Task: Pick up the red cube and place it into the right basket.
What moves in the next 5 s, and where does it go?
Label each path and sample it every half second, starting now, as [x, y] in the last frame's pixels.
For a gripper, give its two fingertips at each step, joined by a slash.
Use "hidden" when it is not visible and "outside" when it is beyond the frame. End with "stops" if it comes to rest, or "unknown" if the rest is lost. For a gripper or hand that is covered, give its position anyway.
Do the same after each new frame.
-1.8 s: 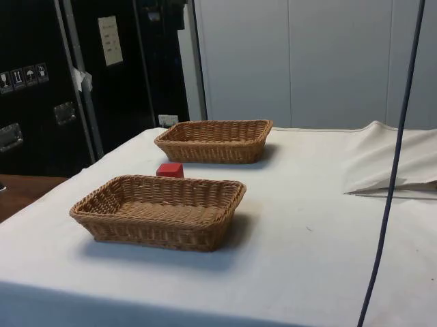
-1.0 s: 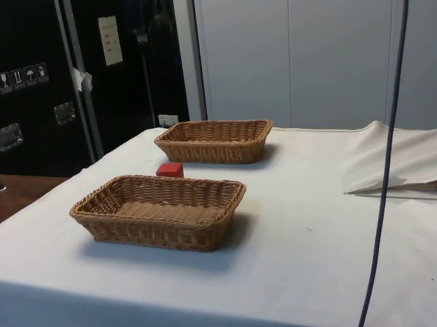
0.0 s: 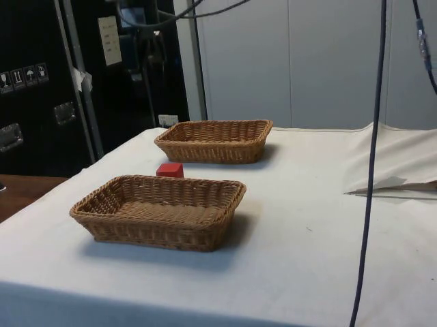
red cube: [171, 175] [171, 175] [171, 175] [171, 175] [171, 175] [171, 175] [171, 175] [171, 175] [171, 175] [171, 174] [170, 161]
black two-finger gripper: [140, 95]/[159, 87] [145, 111]/[163, 102] [151, 127]/[166, 116] [156, 141]/[170, 130] [159, 154]/[173, 141] [163, 166]/[176, 152] [164, 177]/[178, 163] [163, 184]/[178, 170] [164, 183]/[176, 171] [166, 180]/[175, 170] [166, 167]/[173, 157]

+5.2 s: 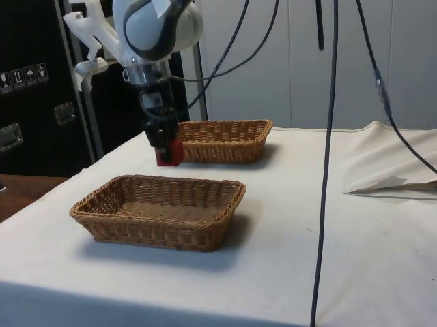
red cube: [169, 153] [169, 130] [181, 121] [192, 114] [203, 112] [212, 113] [218, 123] [221, 134] stops
black two-finger gripper: [165, 159]/[173, 149] [165, 136]/[173, 127] [177, 127]/[184, 119] [190, 119]/[195, 112] [202, 118]/[205, 111] [212, 120]/[214, 113] [218, 130]/[219, 123] [219, 140]/[220, 133] [220, 142]/[221, 133] [218, 137]/[220, 127] [214, 123]/[216, 114]

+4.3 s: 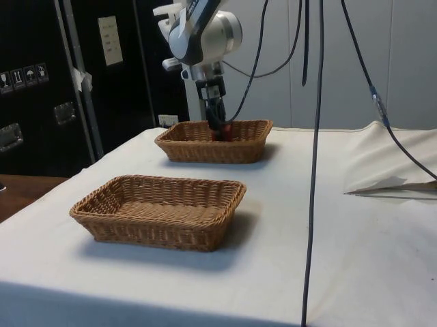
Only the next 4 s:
black two-finger gripper: [220, 143]/[221, 131] [216, 129]/[218, 119] [212, 115]/[214, 107] [207, 101]/[210, 95] [201, 92]/[206, 86] [194, 84]/[201, 79] [187, 78]/[197, 73] [175, 74]/[187, 70] [165, 77]/[178, 72]

